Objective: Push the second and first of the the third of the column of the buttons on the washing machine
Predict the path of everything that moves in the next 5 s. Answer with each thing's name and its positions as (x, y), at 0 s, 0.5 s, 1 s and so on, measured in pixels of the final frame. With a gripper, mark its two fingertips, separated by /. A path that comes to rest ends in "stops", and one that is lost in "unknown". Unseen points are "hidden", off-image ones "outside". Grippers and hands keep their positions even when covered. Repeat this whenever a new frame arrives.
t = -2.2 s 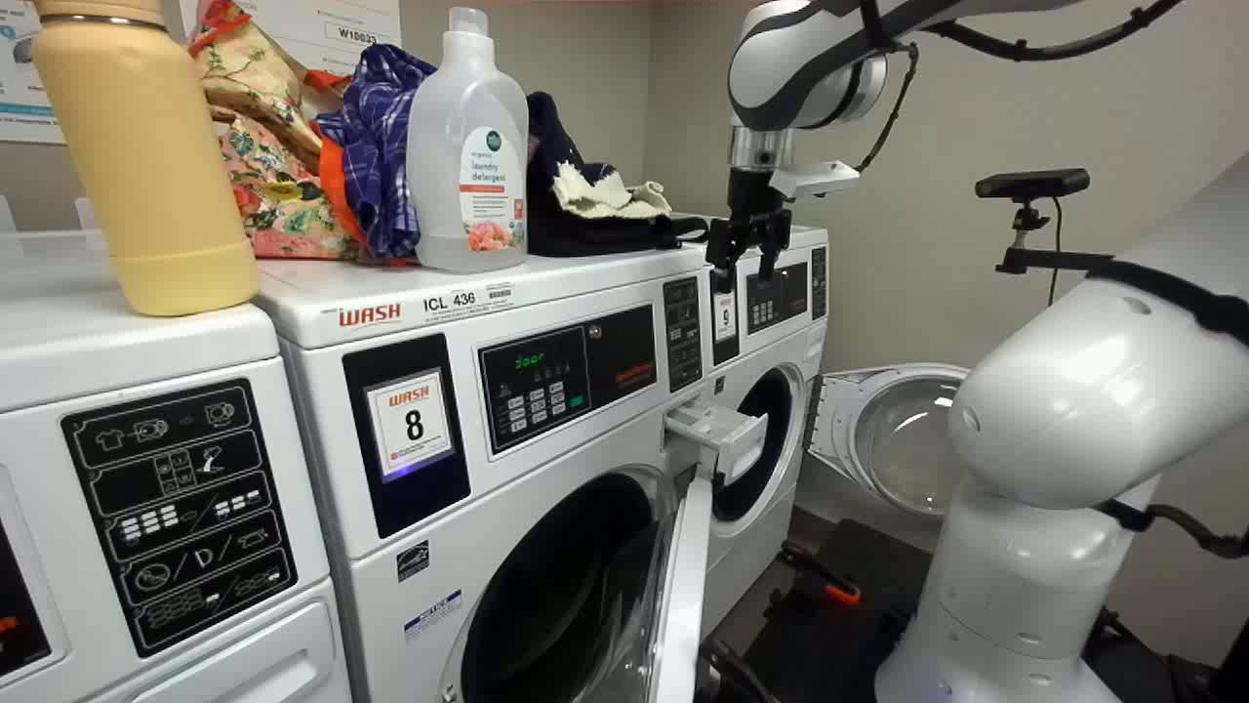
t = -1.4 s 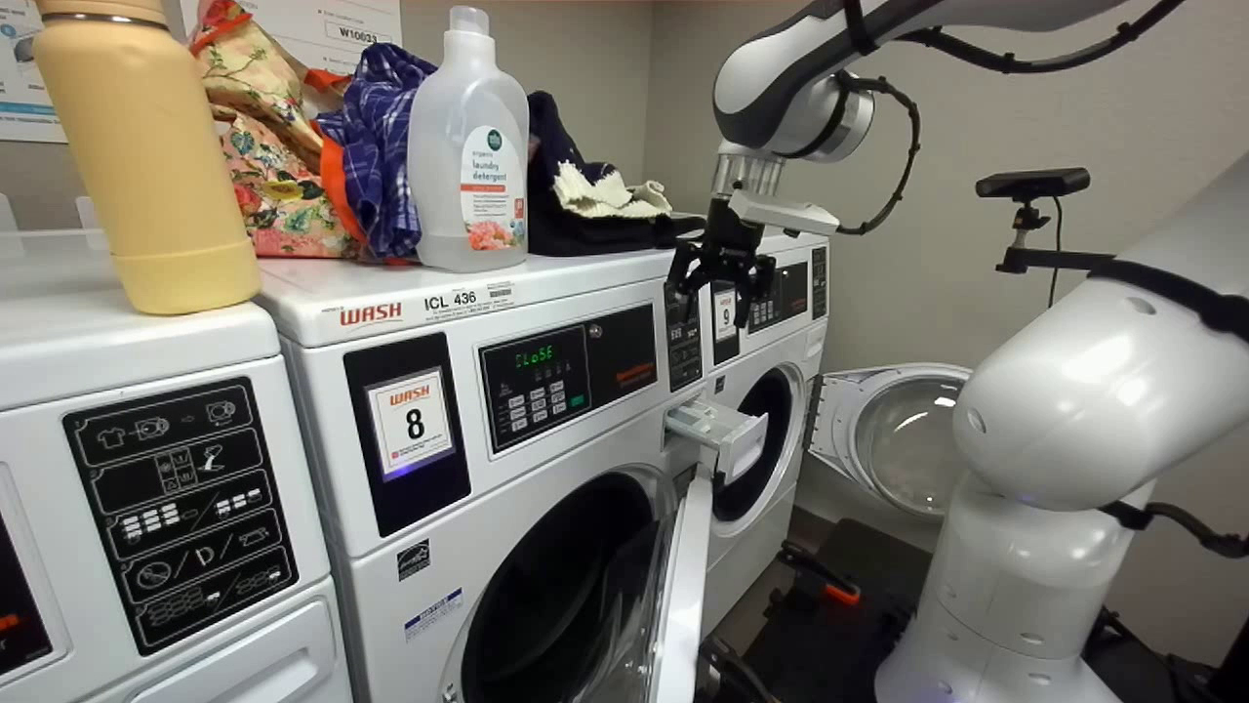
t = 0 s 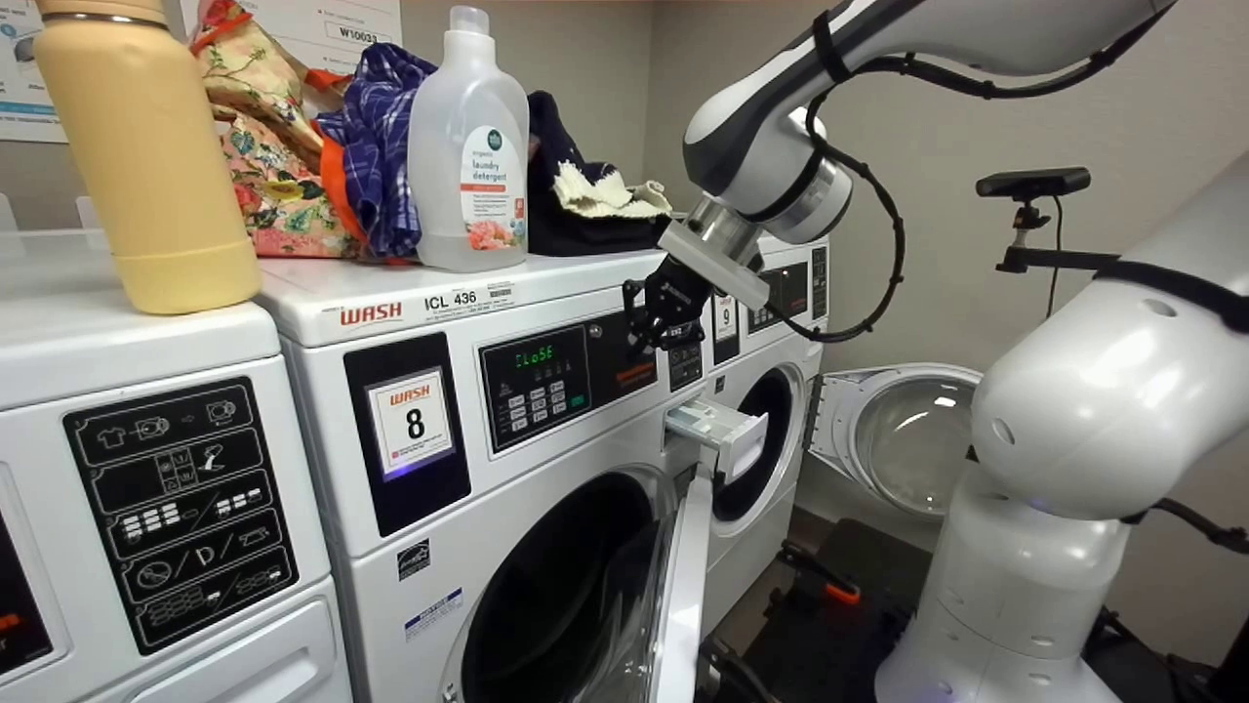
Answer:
gripper: (629, 362)/(629, 362) (603, 377)/(602, 376) (590, 389)/(589, 388) (578, 388)/(577, 388) (580, 388)/(579, 387) (585, 401)/(584, 400) stops

